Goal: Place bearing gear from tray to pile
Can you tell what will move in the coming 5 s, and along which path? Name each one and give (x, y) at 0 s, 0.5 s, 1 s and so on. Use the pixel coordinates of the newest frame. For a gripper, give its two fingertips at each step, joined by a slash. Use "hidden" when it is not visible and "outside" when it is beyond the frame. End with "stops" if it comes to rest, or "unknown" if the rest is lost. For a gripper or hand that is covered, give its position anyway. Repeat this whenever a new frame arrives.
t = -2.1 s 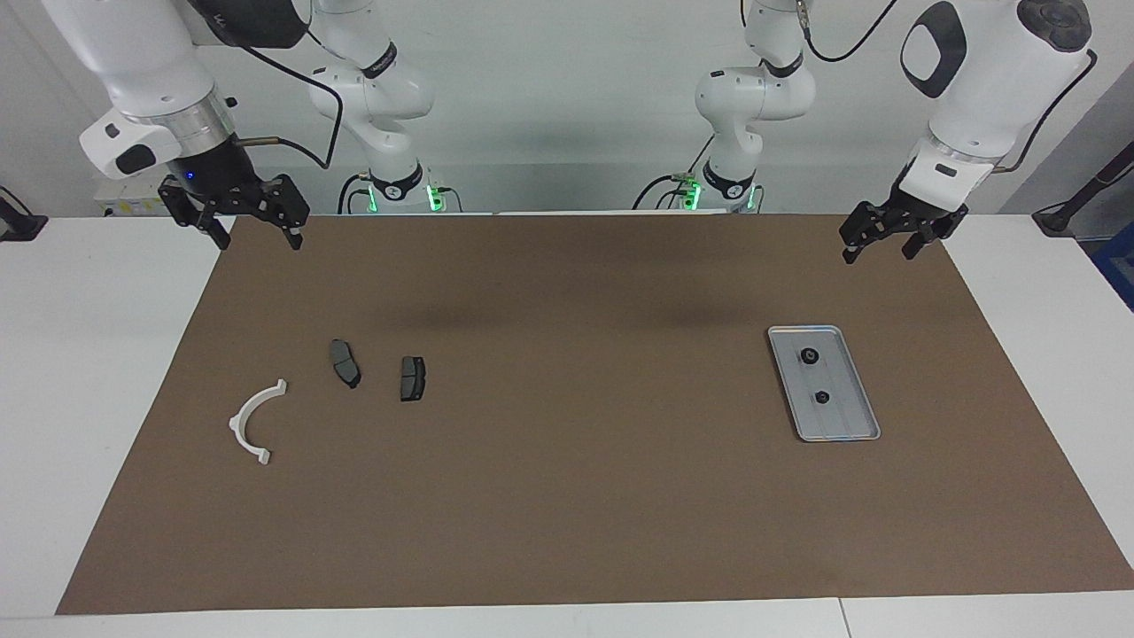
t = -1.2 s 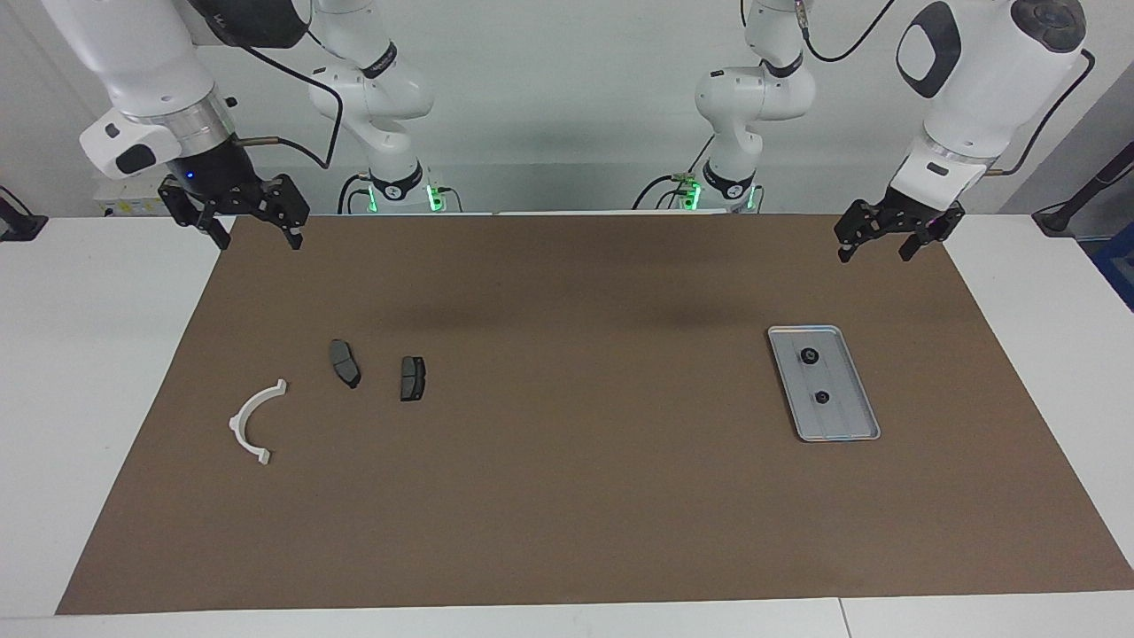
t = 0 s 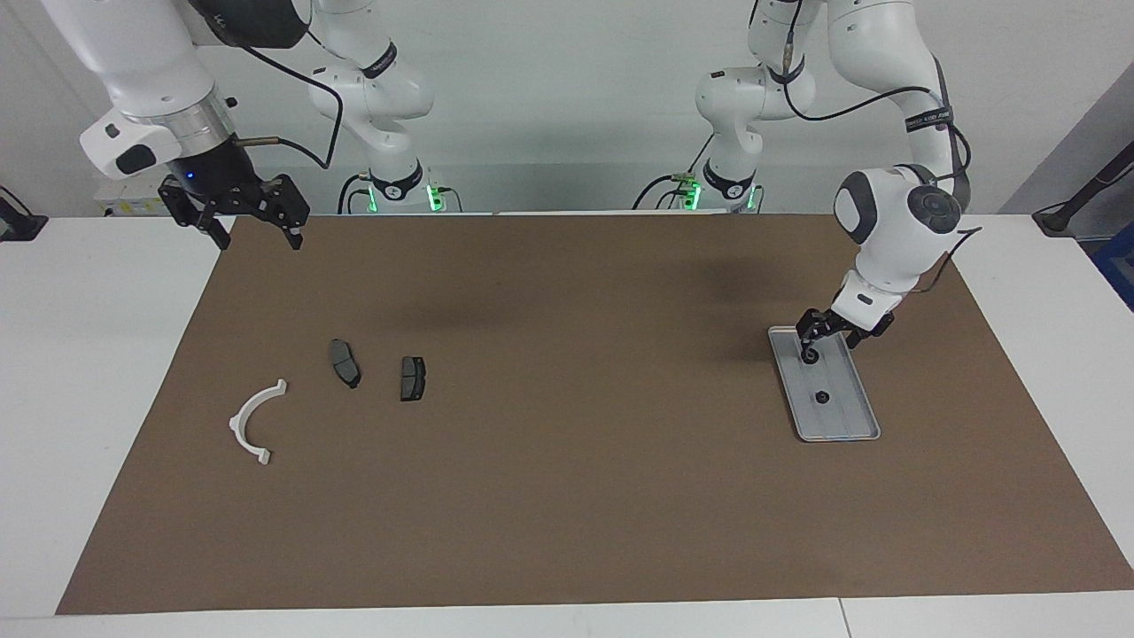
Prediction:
larger black bearing gear: (808, 356) (808, 356) (808, 356) (808, 356) (790, 358) (650, 366) (605, 374) stops
robot's left gripper: (808, 348)/(849, 345) (799, 358)/(836, 356) (798, 361)/(831, 358) (799, 361)/(823, 359) (790, 365)/(806, 361) (648, 373)/(664, 367) (601, 381)/(617, 374) (600, 381)/(614, 374) (607, 384)/(640, 367) (729, 358)/(774, 342) (803, 373)/(832, 368)
robot's right gripper: (228, 244)/(295, 244) (228, 245)/(295, 245) (228, 245)/(295, 245) (232, 246)/(298, 245) (240, 248)/(306, 247) (243, 253)/(309, 252) (266, 269)/(332, 266) (315, 305)/(378, 304) (335, 327)/(397, 327) (411, 345)/(469, 353) (519, 350)/(572, 361)

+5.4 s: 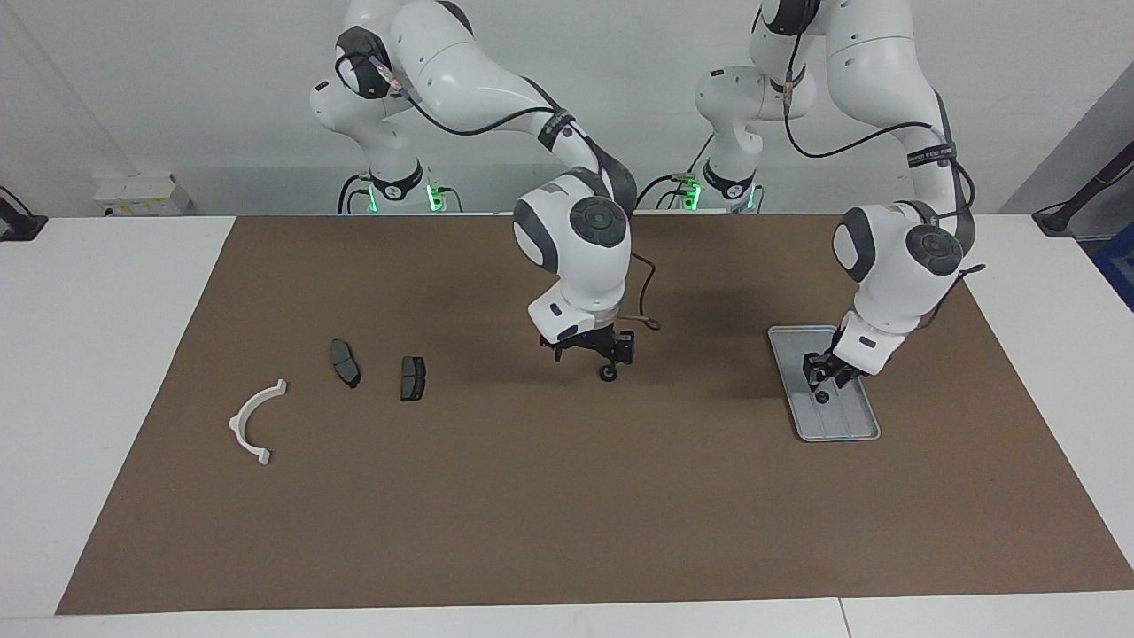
larger black bearing gear: (608, 374) (608, 374) (608, 374) (608, 374) (608, 374) (608, 374) (609, 374) (612, 374) (607, 379) (571, 401) (486, 437)
smaller black bearing gear: (822, 397) (822, 397) (822, 397) (822, 397) (822, 397) (822, 397) (822, 397) (822, 397) (820, 397) (815, 397) (773, 394)
robot's left gripper: (815, 389)/(840, 385) (814, 398)/(838, 395) (815, 401)/(839, 397) (813, 401)/(837, 397) (811, 402)/(835, 399) (811, 402)/(835, 399) (811, 402)/(835, 399) (811, 403)/(835, 399) (812, 403)/(834, 400) (816, 403)/(827, 401) (773, 402)/(784, 398)
robot's right gripper: (560, 358)/(609, 369) (578, 367)/(625, 378) (580, 374)/(626, 386) (592, 368)/(633, 379) (590, 370)/(631, 381) (591, 371)/(629, 381) (596, 369)/(629, 378) (604, 372)/(625, 377) (602, 376)/(619, 379) (564, 398)/(582, 401) (473, 437)/(493, 439)

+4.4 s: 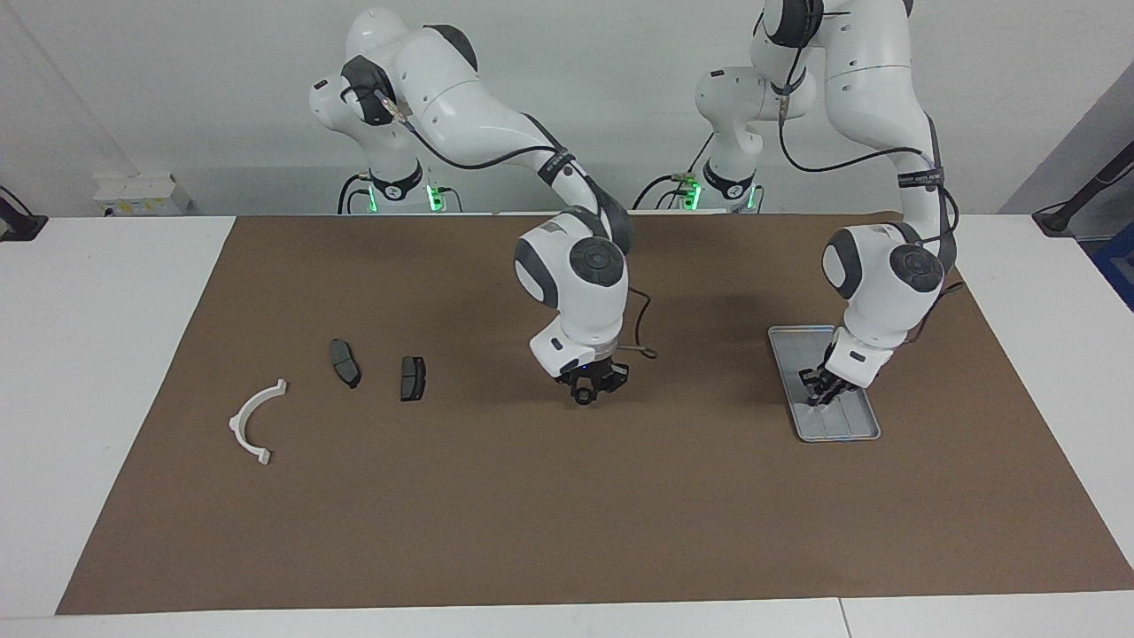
larger black bearing gear: (583, 395) (501, 432) (395, 463) (375, 475) (368, 483) stops
smaller black bearing gear: (819, 397) (794, 395) (639, 385) (602, 398) (587, 403) stops
robot's left gripper: (816, 403)/(827, 401) (790, 402)/(801, 398) (639, 389)/(649, 384) (585, 409)/(595, 403) (587, 409)/(596, 403) (583, 411)/(619, 390) (748, 354)/(791, 329) (835, 283)/(885, 266) (850, 266)/(899, 251) stops
robot's right gripper: (574, 394)/(592, 397) (489, 431)/(508, 433) (385, 461)/(406, 461) (357, 471)/(377, 470) (361, 483)/(381, 483) (360, 483)/(382, 483) (352, 459)/(405, 459) (469, 413)/(519, 426) (539, 391)/(586, 406) (565, 393)/(607, 406) (568, 399)/(605, 411)

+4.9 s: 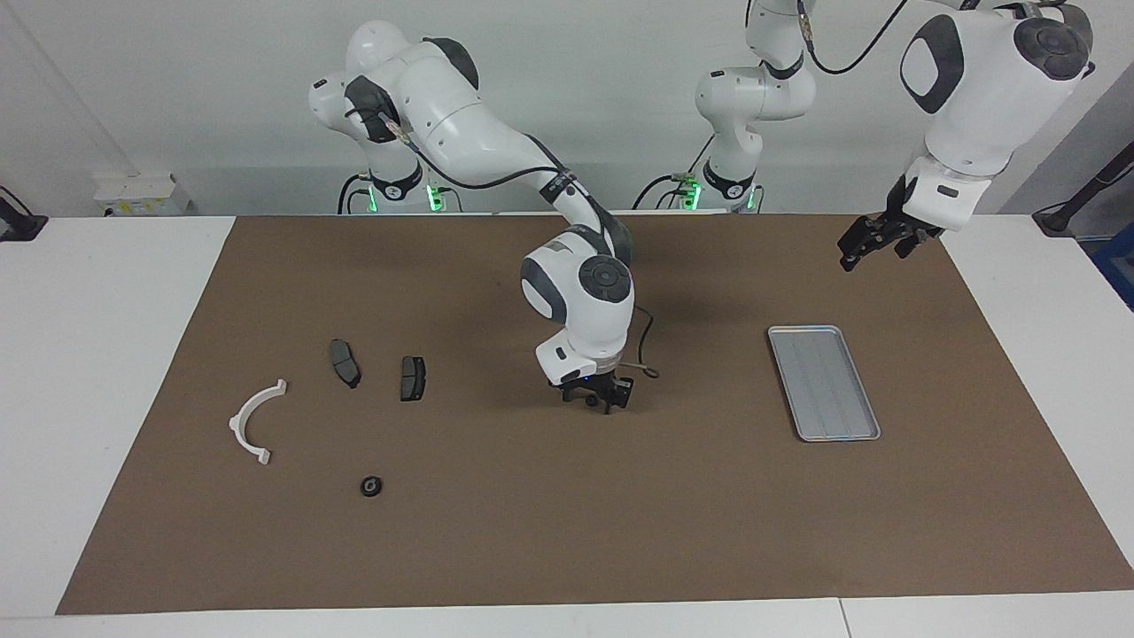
smaller black bearing gear: (590, 401) (590, 402) (592, 402) (571, 414) (478, 444) (356, 467) (327, 461) stops
robot's right gripper: (567, 398)/(606, 411) (576, 404)/(598, 411) (583, 405)/(595, 408) (579, 409)/(590, 412) (465, 453)/(478, 455) (347, 465)/(361, 465) (320, 461)/(334, 461) (314, 475)/(328, 475) (315, 476)/(329, 476) (297, 471)/(338, 470) (245, 348)/(313, 347)

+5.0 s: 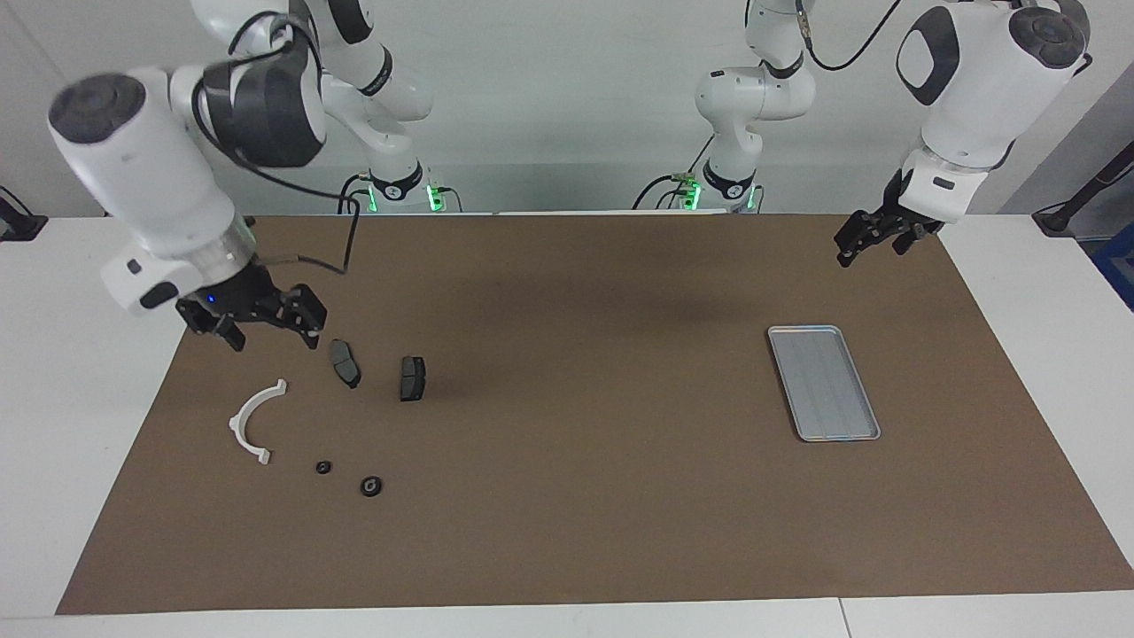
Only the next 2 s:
robot's right gripper: (244, 346)/(312, 344) (237, 259)/(312, 257) (225, 242)/(299, 242) (231, 234)/(302, 234) (230, 234)/(298, 233)

